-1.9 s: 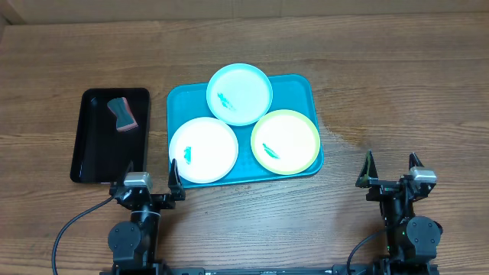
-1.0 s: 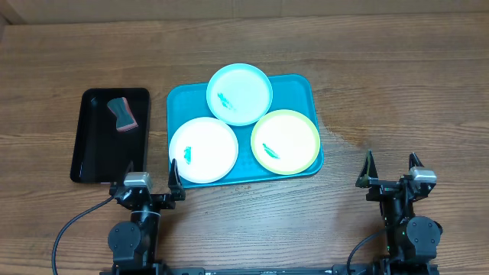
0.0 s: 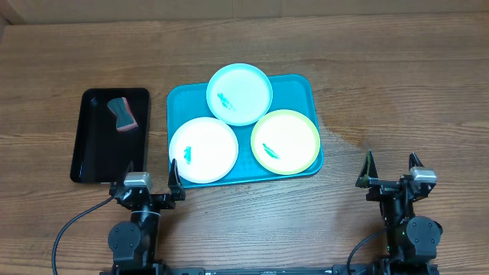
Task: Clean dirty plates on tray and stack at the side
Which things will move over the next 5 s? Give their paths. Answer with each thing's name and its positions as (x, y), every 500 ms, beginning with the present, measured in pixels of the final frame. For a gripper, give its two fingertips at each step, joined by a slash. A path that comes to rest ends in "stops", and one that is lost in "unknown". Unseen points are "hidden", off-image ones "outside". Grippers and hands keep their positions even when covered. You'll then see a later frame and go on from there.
robot's left gripper: (133, 163)/(173, 162) (133, 163)/(173, 162) (133, 163)/(173, 162) (133, 163)/(173, 162) (133, 163)/(173, 162) (133, 163)/(173, 162) (140, 156)/(179, 159) (109, 146)/(163, 157) (91, 79)/(147, 80) (83, 92)/(127, 80) (81, 132)/(112, 109)

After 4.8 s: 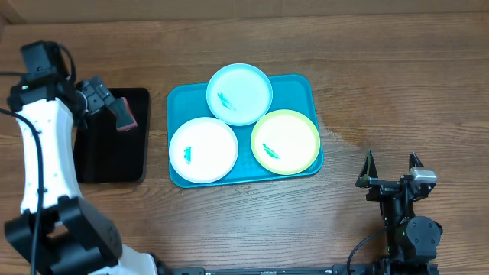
green and pink sponge: (122, 114) (122, 114) (122, 115) (122, 116) (121, 115) (121, 114) (121, 116) (120, 117) (114, 117) (106, 117) (101, 109)
robot's left gripper: (71, 120)/(105, 97) (83, 123)/(115, 104) (105, 125)/(134, 111) (120, 126)/(125, 124) (101, 119)/(132, 105) (113, 102)/(114, 102) (104, 127)/(134, 114) (112, 119)/(123, 113) (107, 101)/(108, 101) (108, 113)/(108, 113) (100, 102)/(100, 101)

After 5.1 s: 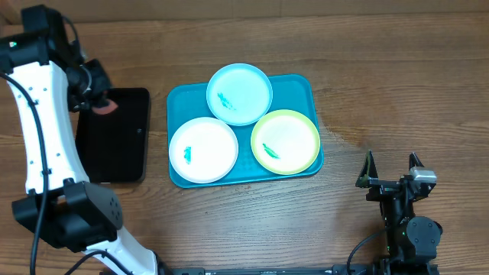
green and pink sponge: (102, 102) (209, 142) (213, 146) stops
robot's left gripper: (108, 97)/(108, 97) (208, 142)/(208, 142) (204, 153)/(224, 150) (181, 109)/(215, 101) (167, 103)/(204, 92) (166, 102)/(202, 92) (157, 106)/(193, 94) (155, 107)/(192, 95) (156, 107)/(191, 96) (167, 118)/(199, 108) (176, 127)/(199, 121)
robot's right gripper: (369, 152)/(410, 155) (369, 152)/(410, 155) (369, 152)/(410, 155) (369, 152)/(410, 155) (361, 154)/(393, 143) (372, 145)/(410, 139) (279, 136)/(306, 133) (226, 126)/(247, 120) (229, 141)/(243, 136) (236, 141)/(244, 139) (238, 144)/(243, 143)

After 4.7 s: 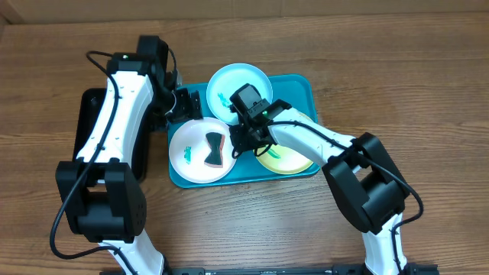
green and pink sponge: (215, 149) (216, 149) (217, 150) (217, 150) (206, 150) (177, 147) (205, 124) (201, 141) hidden hidden (91, 121)
white plate: (203, 150) (204, 150) (205, 150) (205, 150) (205, 150) (202, 149) (203, 147) (204, 147) (203, 150) (203, 138) (203, 127)
robot's left gripper: (170, 127)/(201, 118) (184, 134)/(204, 128) (207, 147)/(221, 144) (210, 150)/(222, 148) (201, 154)/(201, 154) (169, 147)/(169, 147) (207, 121)/(208, 121) (196, 140)/(197, 140) (164, 132)/(164, 132) (127, 100)/(127, 100) (82, 118)/(82, 118)
robot's right gripper: (237, 144)/(245, 142) (239, 144)/(242, 143) (239, 143)/(242, 143) (239, 143)/(242, 143) (239, 144)/(242, 143) (237, 146)/(240, 145) (238, 145)/(241, 145) (238, 145)/(241, 145) (239, 144)/(239, 144) (240, 135)/(240, 135) (238, 108)/(238, 108)

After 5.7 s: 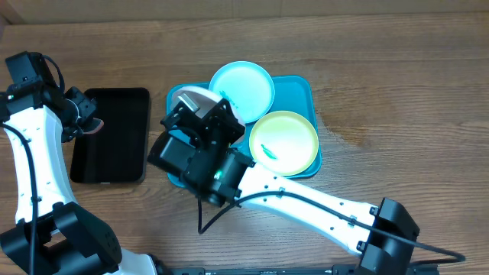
green and pink sponge: (90, 121) (92, 121) (92, 120) (92, 120) (92, 120) (94, 119) (96, 118) (97, 118) (101, 119) (108, 117) (113, 115)
white plate: (209, 117) (274, 105) (354, 92) (366, 103) (361, 109) stops
light blue plate: (241, 92) (241, 92) (241, 92) (241, 92) (241, 92) (241, 92) (239, 93) (227, 99) (214, 107) (211, 112) (207, 116)
robot's left gripper: (84, 117)/(84, 117) (86, 117)/(86, 116) (86, 116)/(86, 116) (86, 115)/(86, 115) (86, 115)/(86, 115) (89, 114)/(89, 114) (91, 113)/(91, 113) (92, 113)/(92, 112) (95, 114)/(95, 114) (100, 112)/(100, 112) (109, 109)/(109, 109)
robot's right gripper: (231, 104)/(231, 104) (311, 101)/(311, 101) (402, 106)/(402, 106) (391, 120)/(394, 122) (381, 96)/(395, 106) (282, 73)/(310, 67) (255, 98)/(277, 89) (243, 116)/(257, 108) (240, 96)/(261, 82) (229, 96)/(247, 83) (233, 115)/(240, 108)

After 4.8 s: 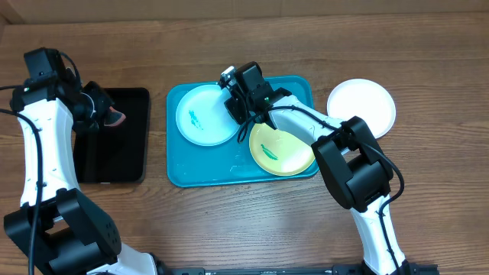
green and pink sponge: (112, 115) (113, 115) (115, 114) (144, 111) (170, 115) (146, 128) (124, 149) (128, 148) (125, 146) (126, 150) (116, 138)
light blue plate: (209, 115) (204, 119) (200, 122) (204, 124) (205, 130) stops
robot's left gripper: (106, 110)/(107, 110) (109, 109)/(109, 109) (111, 108)/(111, 108) (145, 106)/(145, 106) (183, 112)/(183, 111) (128, 122)/(129, 122) (116, 142)/(116, 142) (118, 140)/(119, 139) (106, 139)/(123, 124) (116, 148)/(123, 142) (110, 135)/(110, 135)
robot's right gripper: (230, 107)/(239, 99) (222, 117)/(232, 108) (228, 109)/(240, 100) (239, 117)/(239, 117) (239, 126)/(239, 126) stops

